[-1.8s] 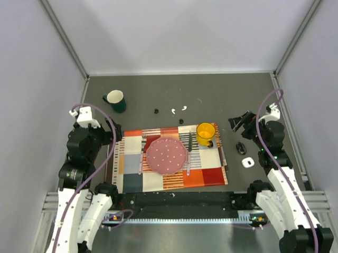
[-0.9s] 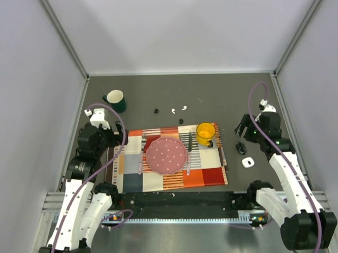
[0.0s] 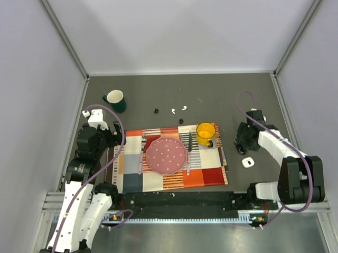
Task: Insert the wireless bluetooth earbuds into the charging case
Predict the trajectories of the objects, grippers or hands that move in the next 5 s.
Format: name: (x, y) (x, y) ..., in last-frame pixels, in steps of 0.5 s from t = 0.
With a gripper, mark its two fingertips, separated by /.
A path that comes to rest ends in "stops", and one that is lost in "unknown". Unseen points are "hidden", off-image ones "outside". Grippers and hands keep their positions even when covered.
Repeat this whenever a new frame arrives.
black charging case: (241, 148) (241, 150) (241, 150) (241, 150) (240, 150) (237, 146) (228, 133) (207, 134) (192, 142) (189, 141) (187, 140)
robot's left gripper: (105, 132)/(124, 130) (104, 132)/(123, 130) (103, 132)/(123, 130) (104, 132)/(123, 130) (104, 132)/(124, 130) (104, 132)/(124, 131) (122, 128)/(139, 132) (140, 132)/(152, 136) (160, 137)/(172, 143) (177, 136)/(187, 140) (186, 138)/(189, 139)
robot's right gripper: (237, 144)/(249, 148) (238, 144)/(247, 148) (235, 144)/(248, 148) (237, 148)/(245, 150) (235, 148)/(245, 151) (239, 148)/(242, 149) (227, 129)/(232, 128) (203, 143)/(206, 139) (189, 145)/(192, 140) (187, 143)/(190, 138) (187, 143)/(189, 137)

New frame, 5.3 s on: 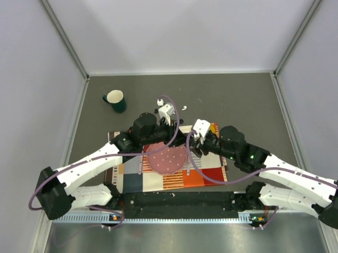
black charging case: (187, 139) (166, 124) (169, 127) (171, 128) (170, 128) (170, 128) (169, 128) (168, 128) (166, 129) stops
robot's left gripper: (186, 137)/(189, 139) (159, 119)/(162, 121) (165, 125)/(168, 129) (166, 126)/(169, 129) (168, 126)/(170, 130) (167, 125)/(169, 129) (168, 126)/(171, 130) (169, 126)/(171, 131) (168, 126)/(173, 134) stops
robot's right gripper: (186, 144)/(191, 134) (193, 129)/(208, 117) (183, 118)/(188, 122) (180, 120)/(181, 129) (172, 121)/(171, 131) (172, 122)/(171, 129) (173, 122)/(171, 129) (171, 124)/(170, 128) stops

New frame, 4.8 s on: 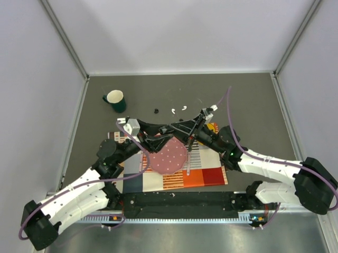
robot's left gripper: (168, 125)/(173, 134) (170, 126)/(174, 133) (170, 126)/(175, 133) (170, 125)/(176, 134) (168, 125)/(175, 134) (167, 125)/(174, 134) (167, 124)/(172, 133) (169, 126)/(172, 131) (169, 125)/(173, 132) (170, 127)/(172, 131) (162, 132)/(165, 137)
robot's right gripper: (169, 125)/(169, 129) (168, 125)/(167, 129) (168, 125)/(167, 128) (168, 125)/(167, 128) (169, 124)/(168, 128) (171, 123)/(170, 126) (170, 124)/(168, 128) (170, 123)/(168, 127) (169, 124)/(168, 128) (170, 124)/(168, 129) (182, 119)/(190, 115)

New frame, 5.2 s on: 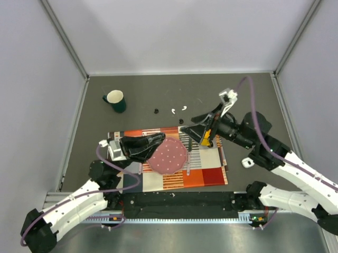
black charging case: (160, 137) (161, 141) (167, 142) (166, 144) (163, 146) (159, 143) (153, 132) (143, 131) stops
robot's left gripper: (159, 134)/(162, 139) (161, 138)/(163, 143) (168, 139)/(170, 144) (168, 142)/(170, 147) (166, 146)/(168, 152) (162, 142)/(164, 148) (155, 132)/(158, 137) (145, 131)/(149, 136) stops
robot's right gripper: (181, 127)/(191, 118) (175, 146)/(183, 133) (170, 144)/(178, 133) (169, 144)/(176, 134) (165, 137)/(173, 127) (170, 125)/(179, 116) (186, 101)/(199, 100) (184, 108)/(191, 108) (184, 116)/(189, 116) (183, 118)/(187, 118) (183, 120)/(187, 120)

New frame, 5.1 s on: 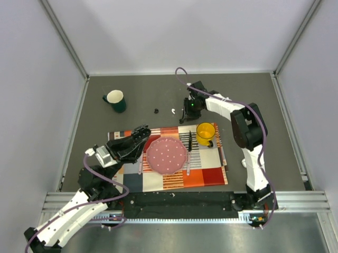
black charging case: (142, 132) (141, 132) (140, 132) (141, 132) (145, 135) (153, 140) (158, 144) (161, 146) (161, 147) (160, 146) (159, 145)
black earbud: (181, 121) (180, 121) (179, 121) (178, 122) (183, 110) (178, 139) (175, 146) (170, 146) (165, 146) (161, 146) (159, 145)
robot's left gripper: (144, 131)/(148, 136) (143, 131)/(147, 136) (142, 131)/(146, 135) (143, 131)/(147, 135) (147, 134)/(151, 138) (155, 139)/(158, 145) (160, 144)/(163, 149) (164, 146)/(166, 152) (165, 146)/(166, 152) (165, 146)/(167, 152) (163, 143)/(165, 149)
robot's right gripper: (183, 120)/(187, 120) (181, 120)/(184, 120) (179, 120)/(181, 120) (178, 120)/(178, 120) (184, 109)/(184, 109) (180, 137)/(180, 137) (177, 145)/(177, 145) (172, 145)/(172, 145) (169, 147)/(169, 147) (167, 147)/(167, 147) (169, 150)/(166, 141)

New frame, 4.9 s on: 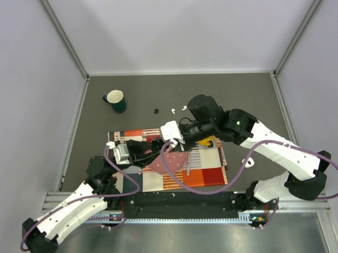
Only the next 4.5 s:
black charging case: (158, 145) (159, 145) (153, 144) (151, 144) (151, 144) (149, 144) (148, 144) (146, 144) (142, 144) (141, 144)
robot's left gripper: (163, 143)/(165, 149) (161, 143)/(163, 149) (153, 141)/(156, 147) (151, 141)/(154, 146) (151, 141)/(154, 146) (150, 141)/(153, 147) (148, 141)/(151, 147) (146, 141)/(150, 146) (143, 140)/(146, 145) (142, 140)/(146, 146)
robot's right gripper: (169, 150)/(166, 142) (173, 148)/(170, 132) (177, 130)/(182, 108) (180, 104)/(193, 86) (182, 100)/(197, 83) (190, 87)/(206, 77) (185, 87)/(199, 83) (176, 86)/(186, 87) (167, 96)/(174, 97) (158, 104)/(164, 106)

